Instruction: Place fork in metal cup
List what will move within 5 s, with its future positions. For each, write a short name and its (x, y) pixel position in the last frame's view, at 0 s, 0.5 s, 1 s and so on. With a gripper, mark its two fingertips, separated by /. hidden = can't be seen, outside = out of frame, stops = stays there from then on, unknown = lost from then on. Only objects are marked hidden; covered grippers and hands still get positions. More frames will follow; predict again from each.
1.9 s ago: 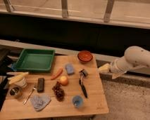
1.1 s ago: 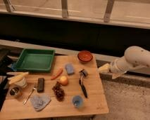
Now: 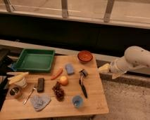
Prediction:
robot's right gripper: (100, 70)/(114, 77) (98, 69)/(112, 75) (81, 67)/(95, 70) (68, 68)/(82, 69) (68, 68)/(82, 70) (58, 71)/(72, 71) (42, 78)/(56, 76) (40, 79)/(54, 76) (38, 80)/(52, 77) (31, 79)/(45, 74) (27, 80)/(40, 74)

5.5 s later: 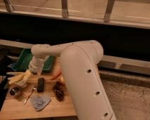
metal fork: (30, 94) (30, 94) (30, 94) (30, 94) (30, 94) (30, 94) (30, 94) (28, 93) (24, 92) (23, 91) (24, 89)
black rectangular eraser: (41, 85) (41, 85) (41, 85) (42, 86) stops
robot's right gripper: (27, 80)/(39, 74) (23, 82)/(35, 76) (25, 85)/(36, 80) (27, 87)/(39, 82) (29, 88)/(40, 84) (29, 88)/(40, 84) (29, 88)/(40, 84) (31, 88)/(39, 85) (31, 83)/(32, 82) (28, 80)/(29, 80) (29, 80)/(30, 79)

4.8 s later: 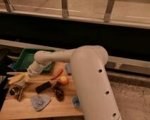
metal fork: (22, 90) (26, 88) (30, 85) (26, 83) (23, 82) (19, 83) (15, 83) (16, 84) (16, 85) (17, 85) (18, 85)
robot's right gripper: (28, 80)/(29, 79) (35, 80)/(36, 80) (39, 77)/(40, 76) (33, 72)/(34, 72) (30, 71)/(30, 71) (25, 71)/(26, 71) (22, 72)/(23, 71) (22, 73)/(23, 73) (22, 75)/(23, 74) (17, 78)/(26, 73) (14, 80)/(28, 71)

